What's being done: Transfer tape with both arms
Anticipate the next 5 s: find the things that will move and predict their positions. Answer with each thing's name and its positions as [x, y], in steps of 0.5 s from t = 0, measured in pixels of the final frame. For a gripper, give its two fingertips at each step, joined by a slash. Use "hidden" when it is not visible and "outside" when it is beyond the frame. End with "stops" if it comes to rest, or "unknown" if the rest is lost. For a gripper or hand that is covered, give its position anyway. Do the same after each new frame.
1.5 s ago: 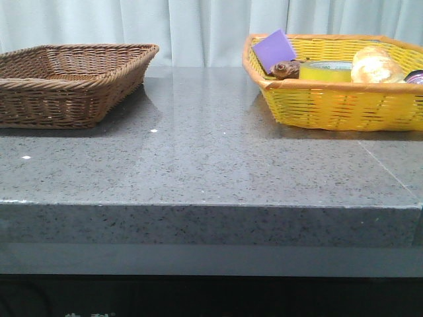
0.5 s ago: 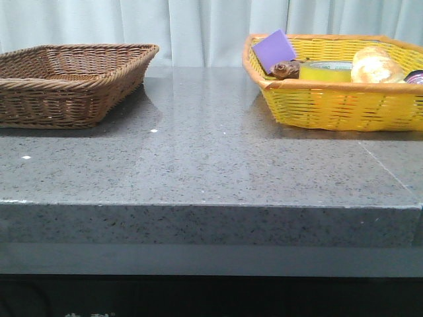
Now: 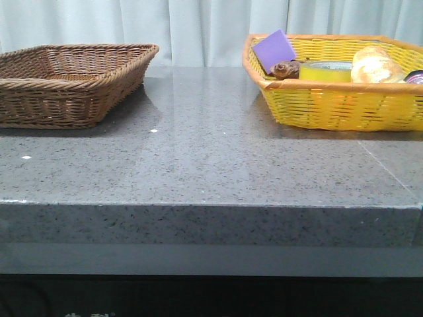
yellow tape roll: [330, 76] [330, 76] [330, 76] [330, 76] [330, 76] [330, 76] [330, 76] [330, 76] [334, 63] [345, 11] [234, 13]
robot's right gripper: outside outside outside outside outside outside [367, 25]/[406, 31] [357, 65]/[388, 69] [364, 65]/[378, 67] outside outside

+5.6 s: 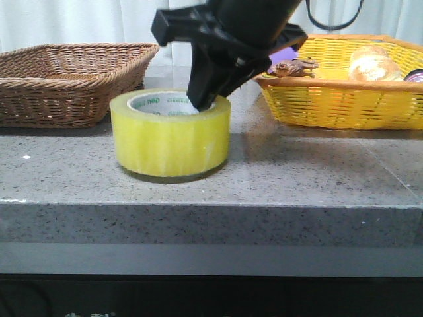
yellow tape roll: [171, 133] [170, 139] [170, 139] [170, 139] [170, 139] [170, 139] [170, 139] [169, 139] [172, 131] [160, 63] [94, 12]
robot's left gripper: outside outside outside outside outside outside [57, 108]/[111, 96] [99, 133]/[150, 118] [121, 125]/[136, 120] [136, 26]/[148, 20] outside
robot's right gripper: [199, 95]/[215, 94] [189, 64]/[219, 65] outside outside stops

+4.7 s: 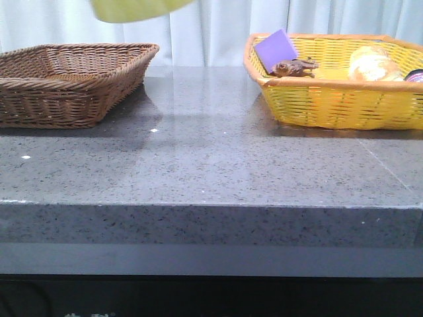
yellow tape roll: [140, 0] [52, 23] [60, 70] [61, 74] stops
robot's left gripper: outside outside [23, 59]/[42, 58] outside outside stops

